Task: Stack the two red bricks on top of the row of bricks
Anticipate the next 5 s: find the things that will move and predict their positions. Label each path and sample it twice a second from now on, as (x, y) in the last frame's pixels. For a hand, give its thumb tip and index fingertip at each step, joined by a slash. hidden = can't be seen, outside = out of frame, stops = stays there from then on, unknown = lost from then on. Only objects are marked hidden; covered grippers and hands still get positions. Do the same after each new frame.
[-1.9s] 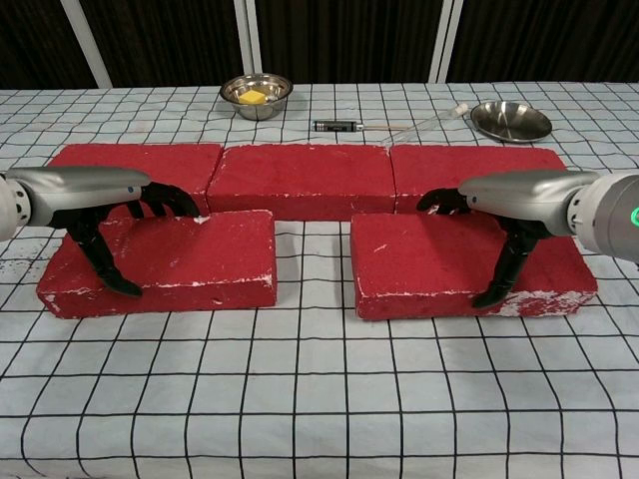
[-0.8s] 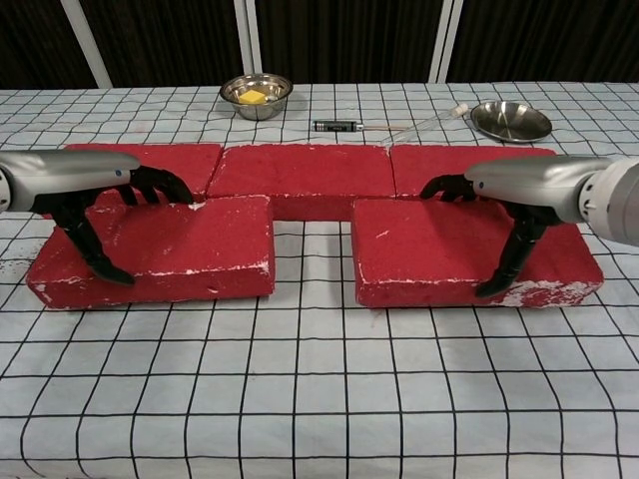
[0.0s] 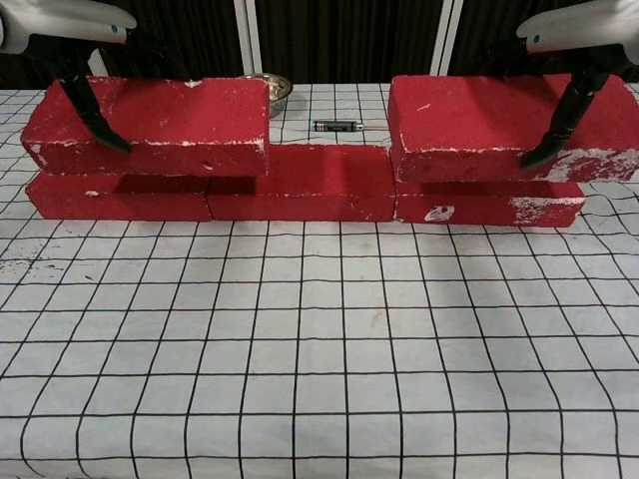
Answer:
red brick: (149, 126) (184, 103) (203, 128) (204, 139) (211, 145) (216, 148) stops
red brick with white patch: (515, 128) (466, 104) (449, 126) (435, 136) (428, 139) (427, 144) (423, 148) stops
left robot hand: (129, 149)/(188, 81) (164, 121)/(213, 62) (182, 145)/(230, 88) (184, 156)/(233, 101) (192, 159)/(241, 108) (196, 161)/(246, 112) stops
right robot hand: (522, 165)/(473, 74) (466, 129)/(424, 59) (446, 150)/(407, 87) (433, 158)/(395, 98) (426, 160)/(389, 100) (425, 166)/(388, 105) (421, 170)/(385, 109) stops

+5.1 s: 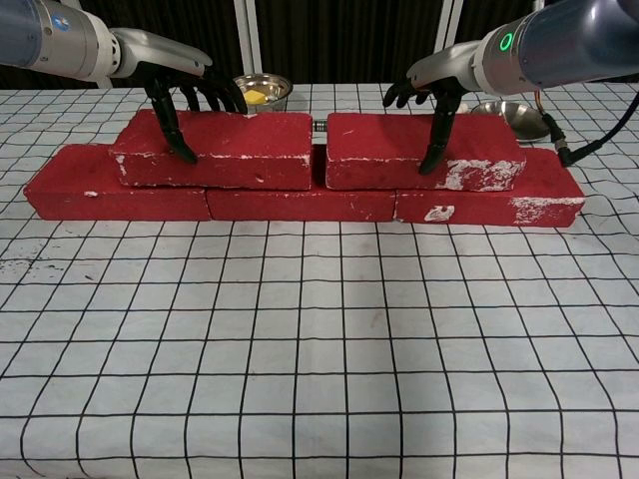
red brick: (213, 150) (213, 152) (216, 152) (221, 152) (223, 152) (225, 153) (227, 153) (223, 154) stops
left robot hand: (195, 161)/(245, 114) (196, 164)/(246, 116) (199, 165)/(249, 116) (204, 164)/(254, 114) (206, 164)/(256, 114) (208, 166)/(258, 114) (210, 166)/(260, 113) (202, 164)/(258, 109) (198, 165)/(255, 110) (193, 164)/(251, 107) (184, 164)/(242, 107)
right robot hand: (421, 172)/(384, 105) (425, 167)/(388, 98) (437, 160)/(400, 90) (441, 160)/(405, 89) (443, 161)/(409, 92) (445, 161)/(410, 91) (446, 162)/(412, 91) (447, 163)/(413, 94) (451, 163)/(417, 93) stops

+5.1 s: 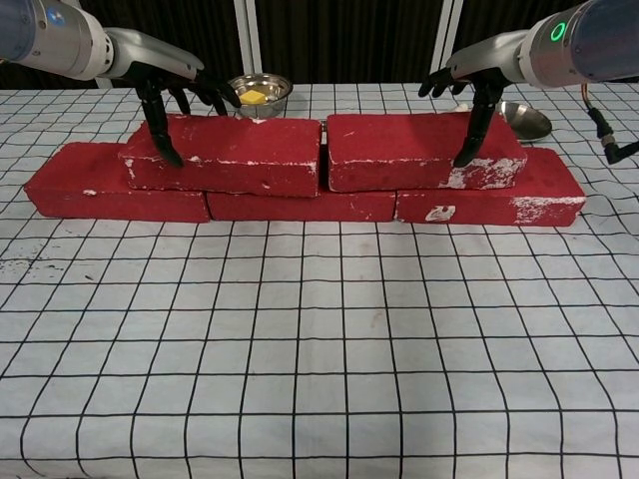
left robot hand: (182, 165)/(240, 107) (177, 166)/(236, 107) (167, 158)/(227, 96) (101, 144)/(162, 75) (0, 179)/(58, 114) (19, 221)/(91, 148) (38, 233)/(114, 158) (47, 236)/(123, 159) (55, 237)/(130, 157) (45, 234)/(125, 159) outside
right robot hand: (455, 166)/(420, 95) (457, 163)/(421, 93) (461, 162)/(426, 91) (469, 161)/(433, 88) (482, 158)/(449, 82) (496, 157)/(464, 82) (503, 157)/(471, 82) (508, 157)/(475, 83) (512, 156)/(480, 81) (514, 155)/(483, 80) (572, 102)/(547, 12)

